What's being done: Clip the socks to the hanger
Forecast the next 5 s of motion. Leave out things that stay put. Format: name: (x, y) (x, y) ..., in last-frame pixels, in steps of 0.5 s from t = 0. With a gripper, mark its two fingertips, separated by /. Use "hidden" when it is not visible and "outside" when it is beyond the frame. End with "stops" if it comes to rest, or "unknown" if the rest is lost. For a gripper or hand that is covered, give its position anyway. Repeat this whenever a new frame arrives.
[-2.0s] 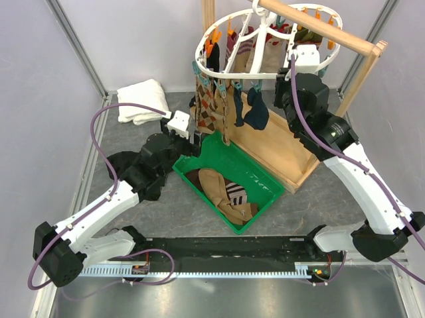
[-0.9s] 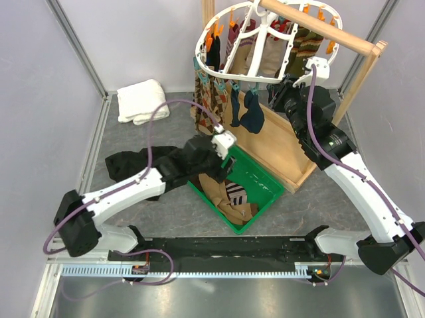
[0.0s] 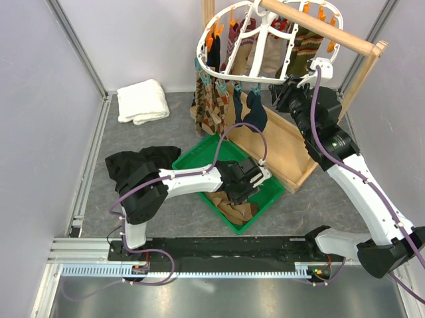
brown sock with striped cuff: hidden hidden hidden (222, 182) (223, 181) (223, 181) (225, 177) (229, 169) (232, 162) (225, 144) (219, 165)
brown sock with striped cuff: hidden hidden (219, 188) (219, 188) (219, 188) (219, 188) (223, 187) (229, 185) (235, 184) (223, 178) (222, 179)
robot's left gripper: (234, 189)/(240, 200) (237, 188)/(240, 195) (236, 189)/(239, 196) (237, 191)/(237, 191) (237, 178)/(237, 178) (234, 180)/(235, 181) (234, 184)/(235, 185) (237, 175)/(237, 175) (240, 148)/(240, 148) (226, 126)/(226, 126) (221, 145)/(221, 145)

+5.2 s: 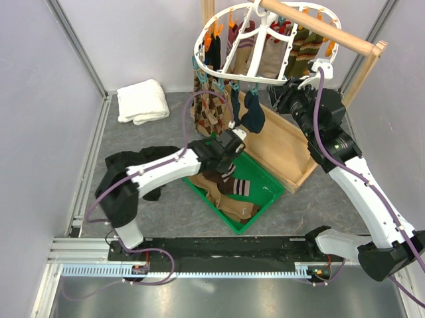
brown sock with striped cuff: (218, 174) (217, 177) (218, 179) (218, 178) (238, 152) (251, 137) (258, 136) (260, 130) (259, 130) stops
robot's left gripper: (223, 165)/(223, 165) (228, 182)/(228, 182) (228, 188)/(230, 190) (231, 188)/(231, 188) (245, 146)/(245, 146) (256, 121)/(256, 121) (264, 114)/(264, 114) (265, 108)/(265, 108) (265, 106)/(265, 106) stops

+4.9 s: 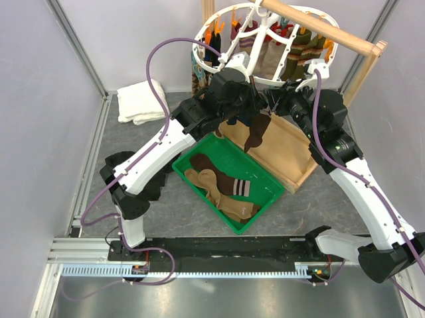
white round clip hanger: (265, 45) (265, 45) (267, 46) (270, 47) (272, 48) (273, 47) (273, 46) (270, 48) stops
brown sock with striped cuff: (258, 129) (252, 129) (254, 129) (262, 130) (275, 119) (274, 118) (283, 113) (274, 114) (263, 119) (260, 116) (261, 114)
robot's left gripper: (266, 104)/(266, 104) (265, 99)/(265, 99) (266, 97)/(266, 97) (260, 99)/(266, 98) (243, 95)/(260, 93) (224, 103)/(243, 110) (225, 107)/(247, 113) (197, 98)/(219, 98) (189, 95)/(211, 94) (183, 93)/(205, 92) (183, 94)/(204, 92)
robot's right gripper: (265, 90)/(272, 90) (266, 90)/(272, 90) (265, 91)/(274, 91) (264, 94)/(283, 95) (259, 92)/(280, 90) (274, 88)/(299, 81) (296, 85)/(327, 80) (302, 85)/(333, 80) (298, 86)/(326, 81) (291, 85)/(317, 80) (297, 80)/(321, 78)

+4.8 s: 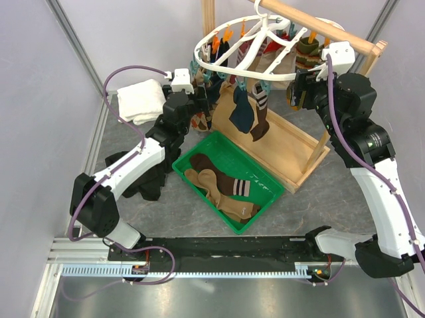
white round clip hanger: (268, 49) (269, 49) (270, 49) (266, 49) (258, 49) (260, 49) (265, 48) stops
brown sock with striped cuff: (260, 114) (262, 115) (262, 116) (253, 116) (240, 114) (229, 112) (234, 114) stops
brown sock with striped cuff: (220, 178) (220, 178) (220, 178) (220, 178) (220, 178) (220, 178) (220, 178) (220, 178) (220, 177) (226, 173) (236, 162)
robot's left gripper: (183, 93)/(204, 92) (184, 94)/(205, 93) (186, 95)/(207, 95) (187, 96)/(208, 97) (185, 107)/(205, 111) (199, 149)/(216, 160) (228, 183)/(239, 192) (237, 189)/(244, 193) (242, 190)/(245, 192) (237, 184)/(237, 184) (239, 157)/(239, 157)
robot's right gripper: (293, 83)/(318, 80) (296, 79)/(319, 77) (299, 75)/(312, 73) (296, 78)/(303, 77) (267, 93)/(272, 92) (255, 90)/(261, 89) (256, 93)/(262, 92) stops

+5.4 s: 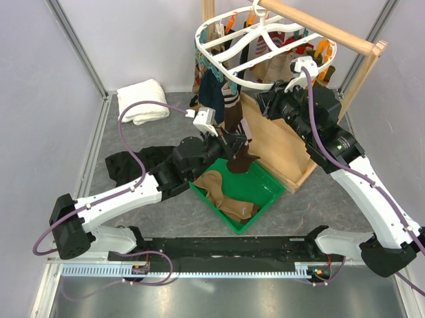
brown sock with striped cuff: (242, 150) (251, 134) (245, 131) (250, 130) stops
robot's left gripper: (245, 136)/(245, 136) (251, 121)/(251, 121) (250, 113)/(250, 113) (251, 112)/(251, 112) (252, 111)/(252, 111) (253, 112)/(253, 112) (251, 113)/(251, 113) (254, 117)/(254, 117) (253, 116)/(253, 116) (254, 116)/(254, 116) (255, 113)/(255, 113)
robot's right gripper: (256, 94)/(262, 93) (253, 95)/(259, 94) (251, 95)/(257, 94) (252, 95)/(257, 94) (251, 95)/(256, 95) (248, 95)/(253, 95) stops

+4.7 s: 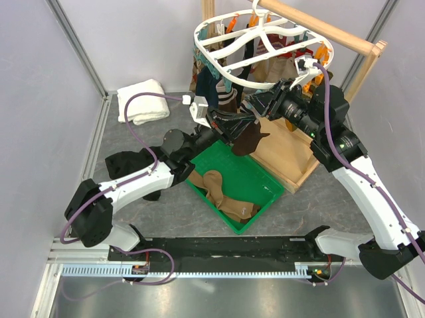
brown sock with striped cuff: (228, 110) (228, 109) (228, 108) (229, 107) (233, 107) (243, 103) (223, 93) (215, 91) stops
brown sock with striped cuff: (249, 131) (249, 132) (249, 131) (252, 130) (273, 127) (275, 120) (275, 125) (252, 124) (261, 125) (252, 123) (261, 124)
robot's left gripper: (254, 115)/(254, 115) (256, 112)/(256, 112) (256, 112)/(256, 112) (254, 108)/(257, 114) (242, 99)/(254, 112) (237, 95)/(251, 101) (205, 88)/(219, 88) (192, 84)/(207, 84) stops
robot's right gripper: (246, 97)/(251, 96) (246, 97)/(250, 96) (242, 100)/(250, 99) (240, 103)/(257, 100) (268, 97)/(292, 92) (291, 93)/(321, 89) (300, 92)/(332, 89) (296, 92)/(318, 88) (292, 85)/(313, 82) (298, 82)/(314, 79) (296, 80)/(307, 77)

